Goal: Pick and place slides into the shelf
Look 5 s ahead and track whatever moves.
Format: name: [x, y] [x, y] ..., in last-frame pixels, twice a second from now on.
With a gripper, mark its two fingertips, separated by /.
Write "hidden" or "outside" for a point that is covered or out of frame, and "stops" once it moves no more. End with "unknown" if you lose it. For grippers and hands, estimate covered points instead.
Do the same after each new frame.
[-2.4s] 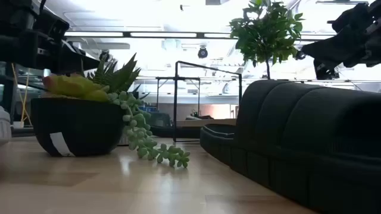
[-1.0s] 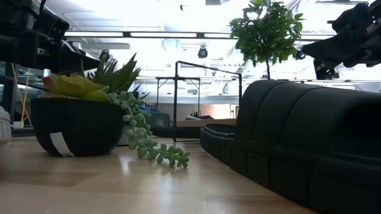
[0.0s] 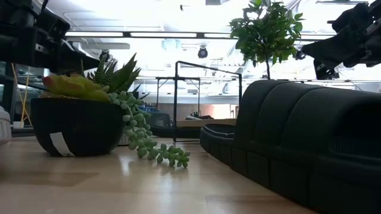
robot's left gripper: [103, 50]/[103, 50] [103, 50]/[103, 50] [105, 52]/[105, 52] [106, 5]/[106, 5] [101, 1]/[101, 1] outside [134, 29]/[134, 29] [136, 62]/[136, 62] [137, 75]/[136, 70] [134, 91]/[131, 83] [129, 108]/[127, 98]
robot's right gripper: [303, 51]/[303, 51] [302, 51]/[302, 51] [297, 47]/[297, 47] [301, 11]/[301, 11] [291, 20]/[291, 20] [284, 26]/[284, 26] [284, 26]/[284, 26] [284, 30]/[284, 30] [284, 29]/[284, 29] [281, 36]/[281, 36] [278, 39]/[278, 39]

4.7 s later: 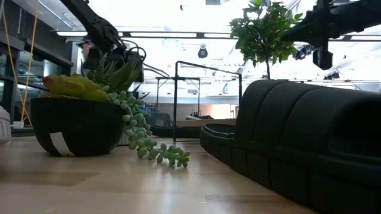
white slide sandal: [110, 132] [110, 132] [110, 132] [110, 132] [110, 132] [114, 128] [126, 106] [142, 73] hidden hidden hidden
robot's left gripper: [130, 101]/[127, 92] [129, 111]/[126, 99] [128, 113]/[125, 99] [128, 113]/[126, 102] [127, 109]/[126, 106] [121, 102]/[121, 101] [137, 70]/[137, 70] [140, 33]/[140, 33] outside outside outside
robot's right gripper: [279, 40]/[279, 40] [277, 37]/[277, 37] [277, 38]/[277, 38] [276, 39]/[276, 39] [276, 40]/[276, 40] [276, 40]/[276, 40] [276, 39]/[276, 39] [277, 39]/[277, 39] [277, 33]/[277, 33] outside outside

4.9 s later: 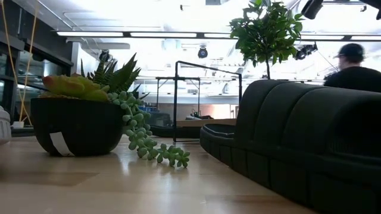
white slide sandal: hidden hidden hidden hidden hidden hidden hidden hidden hidden [252, 24] [248, 52]
robot's right gripper: outside outside outside outside outside outside outside outside [298, 0]/[297, 6] [303, 32]/[303, 38] [299, 50]/[300, 56]

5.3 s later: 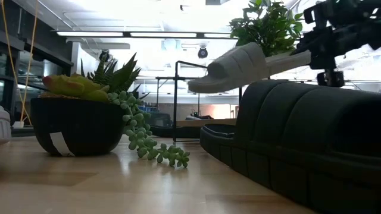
white slide sandal: [246, 69] [236, 88] [231, 98] [230, 100] [230, 100] [230, 101] [230, 104] [230, 106] stops
robot's right gripper: [289, 57]/[291, 63] [282, 76]/[283, 81] [273, 88]/[275, 93] [271, 90]/[273, 94] [270, 89]/[272, 94] [268, 89]/[272, 99] [267, 94]/[272, 103] [266, 92]/[272, 101] [272, 93]/[278, 102] [275, 99]/[282, 108] [283, 101]/[284, 102]

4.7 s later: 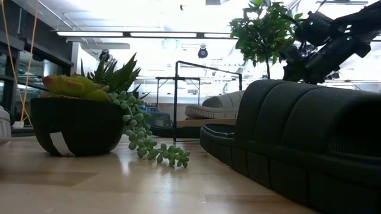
white slide sandal: [230, 107] [230, 107] [230, 107] [228, 107] [226, 107] [224, 107] [223, 107] stops
robot's right gripper: [275, 96]/[280, 102] [285, 105]/[285, 105] [285, 113]/[285, 113] [284, 112]/[284, 113] [284, 116]/[284, 117] [277, 116]/[277, 116] [271, 111]/[271, 111] [273, 112]/[273, 112] [273, 67]/[273, 68] [275, 38]/[275, 39] [277, 37]/[277, 37]

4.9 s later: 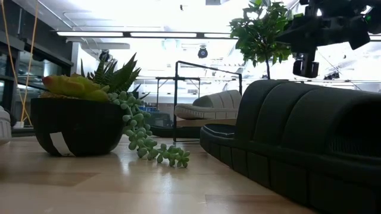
robot's right gripper: [276, 39]/[276, 39] [283, 33]/[283, 33] [283, 32]/[283, 33] [274, 42]/[274, 42] [273, 48]/[273, 48] [282, 39]/[282, 39] [292, 46]/[291, 46] [295, 51]/[295, 51] stops

